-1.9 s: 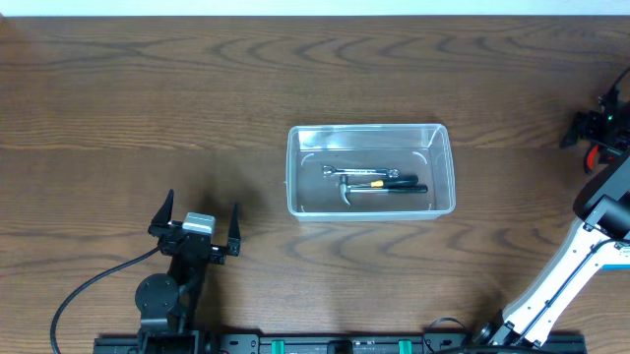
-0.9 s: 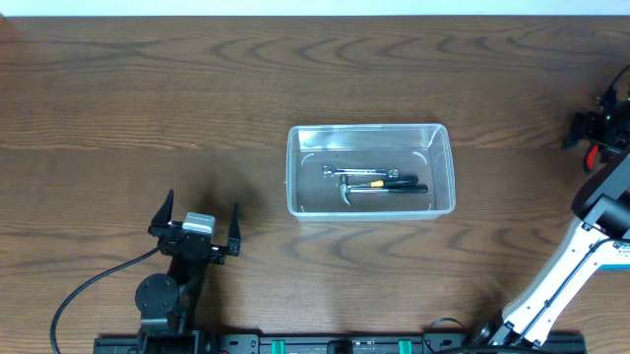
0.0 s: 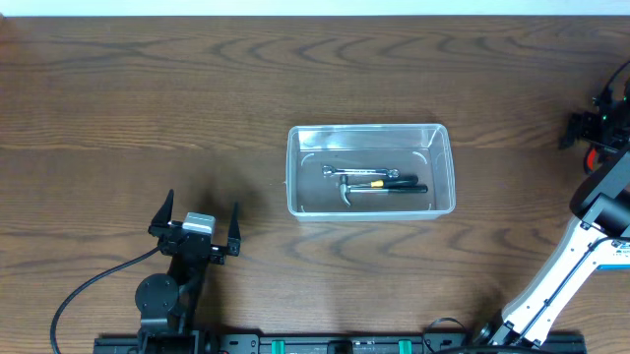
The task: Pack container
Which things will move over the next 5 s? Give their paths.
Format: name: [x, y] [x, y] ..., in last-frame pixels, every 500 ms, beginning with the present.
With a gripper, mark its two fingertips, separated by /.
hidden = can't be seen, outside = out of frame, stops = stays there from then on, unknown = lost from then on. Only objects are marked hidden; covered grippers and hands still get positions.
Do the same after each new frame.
red-handled pliers: [602, 148] [602, 148] [602, 148] [598, 148] [595, 147] [563, 108] [513, 71] [390, 98] [356, 128] [351, 146] [339, 149]
robot's right gripper: [563, 147]/[600, 160] [564, 147]/[600, 159] [570, 148]/[595, 157] [575, 149]/[590, 155] [581, 152]/[584, 153] [566, 148]/[567, 149] [512, 63]/[514, 62] [400, 121]/[402, 120] [359, 143]/[361, 142] [354, 157]/[355, 155] [340, 161]/[341, 159]

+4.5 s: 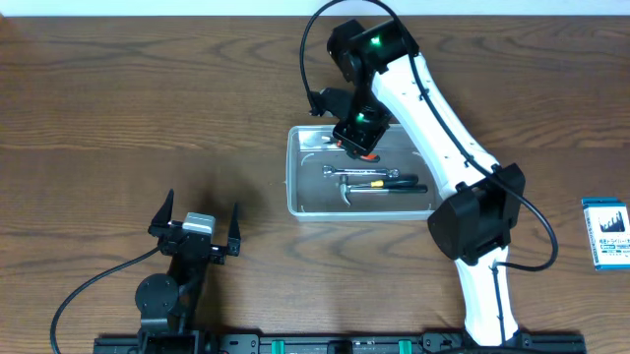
red-handled pliers: [351, 146] [339, 149] [336, 169] [339, 173] stops
robot's right gripper: [354, 157]/[355, 155] [340, 161]/[341, 159] [338, 179]/[339, 177] [344, 187]/[345, 186] [344, 195]/[351, 187] [326, 196]/[353, 165] [406, 167]/[460, 137] [507, 186]/[578, 182] [559, 190]/outside [596, 167]/outside [621, 177]/outside

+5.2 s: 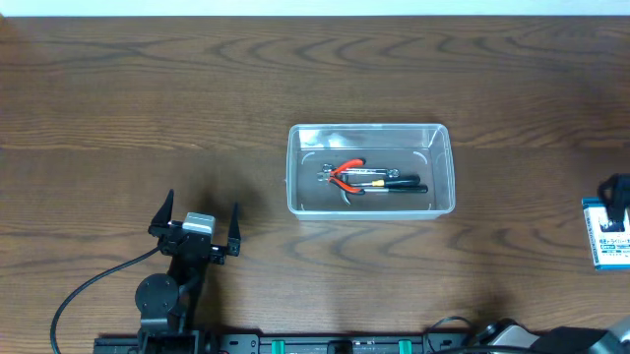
robot's right gripper: [602, 189]/outside [607, 222]/outside [596, 233]/outside [584, 230]/outside [598, 231]/outside [591, 236]/outside [585, 238]/outside [586, 237]/outside [587, 238]/outside [589, 239]/outside [595, 239]/[625, 241]

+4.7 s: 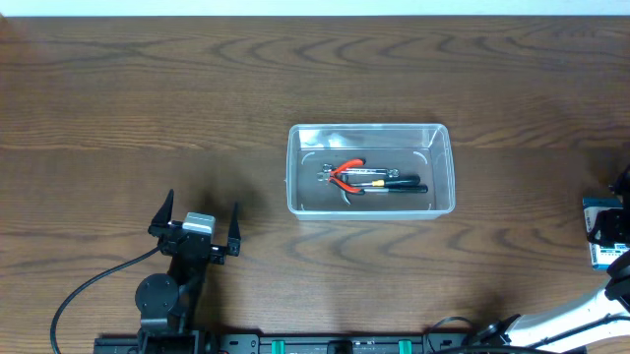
blue and white box: [607, 233] [607, 233] [586, 193] [560, 144] [534, 94] [479, 111] [425, 127] [382, 142] [382, 152] [382, 163] [382, 168]
robot's right gripper: [594, 239]/[625, 241] [595, 239]/[625, 241] [586, 230]/[615, 231] [578, 172]/[607, 168] [520, 105]/[547, 89] [430, 130]/[444, 103] [393, 148]/[401, 118] [389, 164]/[394, 135] [390, 183]/[392, 155] [392, 187]/[394, 155] [390, 189]/[393, 147]

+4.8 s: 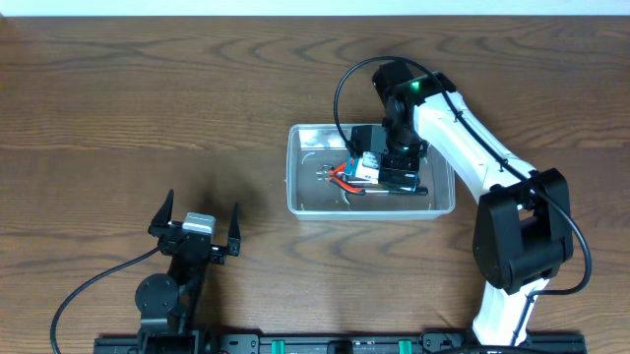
robot's right gripper: [391, 189]/[393, 149] [376, 181]/[384, 140] [388, 116]/[427, 73] [510, 132]/[582, 117] [552, 205]/outside [581, 326]/outside outside outside outside outside [538, 235]/[623, 237]

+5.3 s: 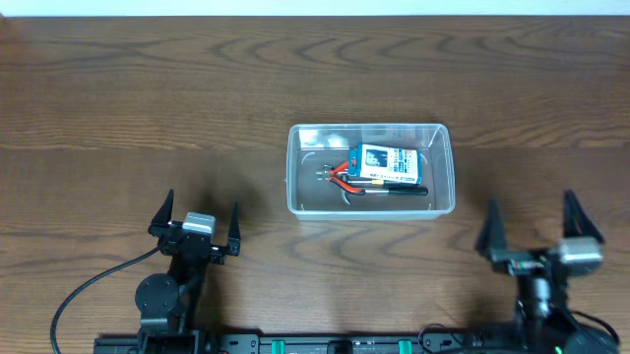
robot's right gripper: [494, 195]/[565, 189] [465, 190]/[525, 183] [458, 192]/[515, 185] [450, 201]/[504, 194] stops

